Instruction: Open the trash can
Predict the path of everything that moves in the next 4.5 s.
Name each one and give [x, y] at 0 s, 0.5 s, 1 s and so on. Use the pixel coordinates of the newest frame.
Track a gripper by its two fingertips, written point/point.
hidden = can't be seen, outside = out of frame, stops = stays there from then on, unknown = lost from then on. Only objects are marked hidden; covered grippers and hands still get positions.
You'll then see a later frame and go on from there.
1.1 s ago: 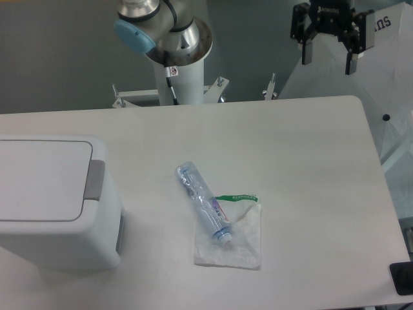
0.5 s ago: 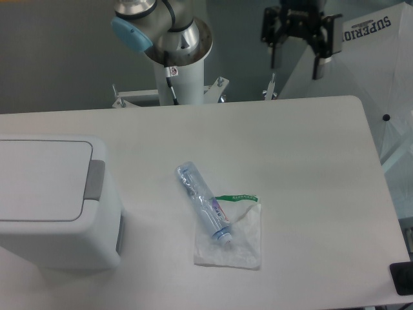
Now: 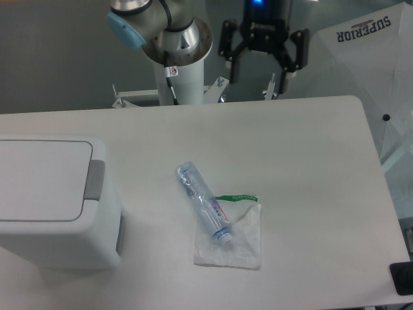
gripper: [279, 99]/[233, 91] [244, 122]/[193, 116] [193, 161]/[141, 152] [156, 186]/[106, 176] [147, 192]/[98, 183] [149, 197]/[101, 188] [146, 201]/[99, 192] [147, 202]/[100, 194] [144, 195]/[94, 185] [216, 181]/[161, 173]

